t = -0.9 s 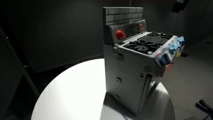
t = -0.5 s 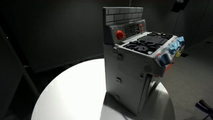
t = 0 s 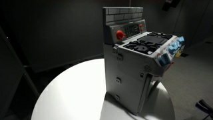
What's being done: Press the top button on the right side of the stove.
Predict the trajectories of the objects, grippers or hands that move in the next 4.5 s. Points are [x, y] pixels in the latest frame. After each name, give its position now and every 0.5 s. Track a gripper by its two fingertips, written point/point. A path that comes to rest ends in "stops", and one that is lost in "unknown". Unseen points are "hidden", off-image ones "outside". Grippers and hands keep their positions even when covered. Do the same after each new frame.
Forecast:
black robot gripper: [164, 10]/[174, 7] [150, 12]/[162, 8] [149, 18]/[163, 14] [147, 21]/[161, 19] [144, 24]/[157, 21] [141, 26]/[153, 23] [141, 25]/[153, 22] [148, 24]/[160, 21] [155, 22]/[167, 20] [160, 21]/[173, 19]

